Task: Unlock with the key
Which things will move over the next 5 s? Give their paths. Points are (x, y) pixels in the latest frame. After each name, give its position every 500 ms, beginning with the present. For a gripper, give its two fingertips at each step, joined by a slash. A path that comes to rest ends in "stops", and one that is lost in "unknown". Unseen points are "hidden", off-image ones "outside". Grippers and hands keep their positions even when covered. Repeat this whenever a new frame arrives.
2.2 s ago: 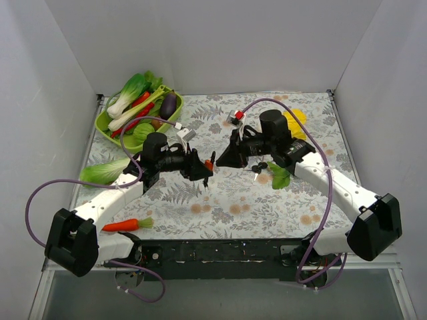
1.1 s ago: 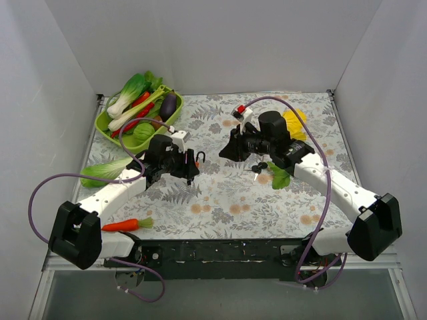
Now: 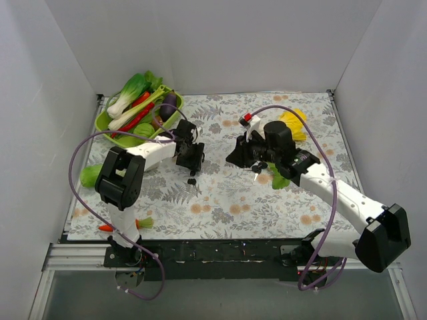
orange padlock: (197, 162) hidden hidden (195, 149) stops
small set of black-headed keys: (193, 180) (191, 169) (191, 164) stops
bunch of black-headed keys: (258, 169) (258, 169) (258, 169) (258, 169) (258, 169) (258, 169) (258, 169) (258, 169) (257, 169) (254, 170) (242, 170)
robot's left gripper: (189, 167)/(199, 168) (187, 157)/(197, 159) (186, 153)/(196, 155) (183, 151)/(203, 155) (183, 133)/(205, 137) (179, 134)/(199, 137) (183, 135)/(202, 139) (185, 136)/(203, 140) (185, 136)/(204, 141) (185, 137)/(204, 141) (190, 141)/(207, 144)
robot's right gripper: (226, 158)/(228, 156) (229, 160)/(232, 158) (233, 162)/(236, 159) (235, 159)/(239, 157) (236, 156)/(244, 152) (249, 148)/(258, 146) (246, 167)/(252, 164) (249, 168)/(255, 163) (251, 170)/(256, 165) (251, 170)/(255, 166) (238, 163)/(242, 160)

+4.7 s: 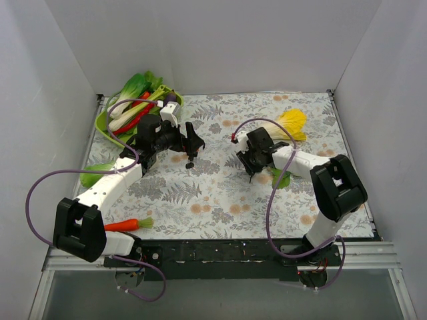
bunch of black-headed keys: (252, 171) (234, 168) (230, 165) (230, 164) (229, 165) (229, 165) (229, 165) (229, 165) (228, 166) (226, 170) (225, 174)
robot's left gripper: (185, 137)/(204, 141) (199, 148)/(214, 150) (213, 160)/(222, 161) (216, 161)/(222, 161) (217, 160)/(222, 160) (218, 160)/(222, 160) (217, 158)/(221, 158) (216, 157)/(219, 157) (219, 157)/(219, 157) (218, 159)/(218, 159) (218, 167)/(219, 167)
robot's right gripper: (247, 170)/(251, 167) (230, 166)/(235, 162) (223, 160)/(228, 156) (223, 159)/(227, 155) (222, 158)/(227, 154) (222, 160)/(227, 155) (222, 160)/(226, 156) (222, 160)/(226, 156) (222, 161)/(226, 156) (223, 161)/(231, 153) (229, 164)/(233, 156)

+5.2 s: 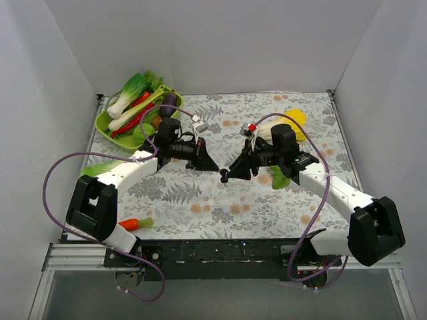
bunch of black-headed keys: (224, 175) (224, 177) (224, 178) (224, 178) (224, 179) (224, 181) (225, 180) (228, 175) (258, 154) (278, 144) (284, 142)
robot's left gripper: (218, 168)/(219, 169) (217, 171)/(218, 171) (217, 171)/(218, 171) (217, 171)/(218, 171) (217, 171)/(218, 171) (217, 171)/(217, 172) (217, 171)/(217, 172) (208, 154)/(219, 165) (200, 141)/(216, 149) (231, 151)/(251, 152) (237, 158)/(252, 154)
robot's right gripper: (226, 175)/(229, 168) (223, 179)/(225, 173) (223, 176)/(225, 169) (221, 177)/(222, 171) (221, 176)/(221, 172) (219, 178)/(220, 176) (219, 177)/(219, 177) (223, 170)/(223, 170) (254, 145)/(254, 145) (280, 136)/(280, 136) (285, 134)/(285, 134)

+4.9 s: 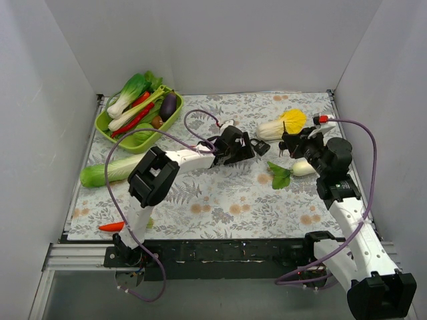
bunch of black-headed keys: (284, 142) (285, 143) (285, 143) (285, 143) (286, 142) (286, 142) (287, 143) (286, 144) (284, 148) (269, 151) (241, 153)
black padlock: (260, 146) (260, 146) (260, 146) (260, 146) (260, 146) (260, 147) (239, 151) (221, 155) stops
robot's left gripper: (236, 159)/(253, 154) (239, 149)/(248, 144) (245, 147)/(251, 142) (250, 147)/(254, 142) (250, 147)/(253, 144) (250, 146)/(252, 145) (234, 147)/(235, 146) (216, 149)/(218, 149) (207, 152)/(221, 150) (206, 137)/(226, 133) (219, 150)/(234, 137)
robot's right gripper: (284, 135)/(284, 135) (286, 136)/(286, 136) (286, 136)/(286, 136) (287, 136)/(287, 136) (288, 136)/(288, 136) (288, 136)/(288, 136) (289, 137)/(289, 137) (288, 138)/(288, 138) (285, 142)/(285, 142) (267, 148)/(267, 148) (241, 153)/(241, 153)

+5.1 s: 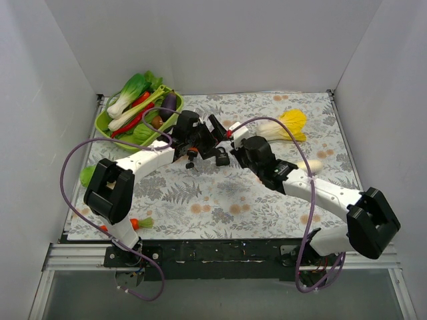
bunch of black-headed keys: (234, 154) hidden hidden hidden hidden hidden (222, 171) (220, 173) stops
robot's left gripper: (221, 152)/(235, 138) (223, 154)/(232, 143) (226, 150)/(229, 145) (228, 149)/(229, 148) (227, 152)/(227, 151) (219, 156)/(220, 156) (222, 156)/(223, 156) (223, 158)/(223, 158) stops
robot's right gripper: (237, 150)/(237, 150) (230, 151)/(230, 151) (228, 150)/(228, 150) (229, 151)/(229, 151) (226, 158)/(232, 152) (231, 153)/(239, 144) (223, 162)/(226, 154) (223, 168)/(224, 162) (221, 168)/(222, 162) (216, 170)/(217, 165) (216, 166)/(216, 166)

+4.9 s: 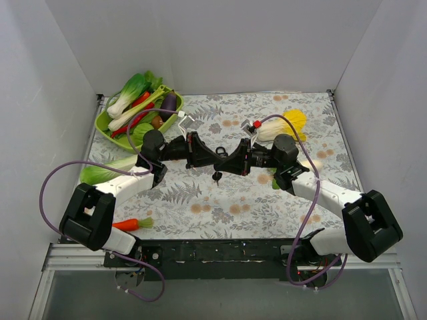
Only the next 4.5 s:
bunch of black-headed keys: (218, 174) (218, 173) (232, 168) (240, 172) (247, 174) (247, 178) (248, 179) (248, 179) (248, 179) (244, 184)
robot's left gripper: (222, 159)/(222, 160) (219, 152)/(222, 161) (212, 151)/(219, 149) (213, 163)/(232, 159) (210, 161)/(230, 158) (213, 160)/(229, 160) (212, 163)/(227, 164) (213, 162)/(227, 163) (213, 160)/(227, 160) (220, 164)/(231, 157)
robot's right gripper: (216, 167)/(216, 167) (217, 165)/(217, 165) (233, 166)/(233, 166) (240, 167)/(240, 167) (248, 169)/(248, 169) (248, 175)/(248, 175) (248, 175)/(248, 175) (249, 175)/(249, 175) (249, 175)/(249, 175) (242, 183)/(242, 183)

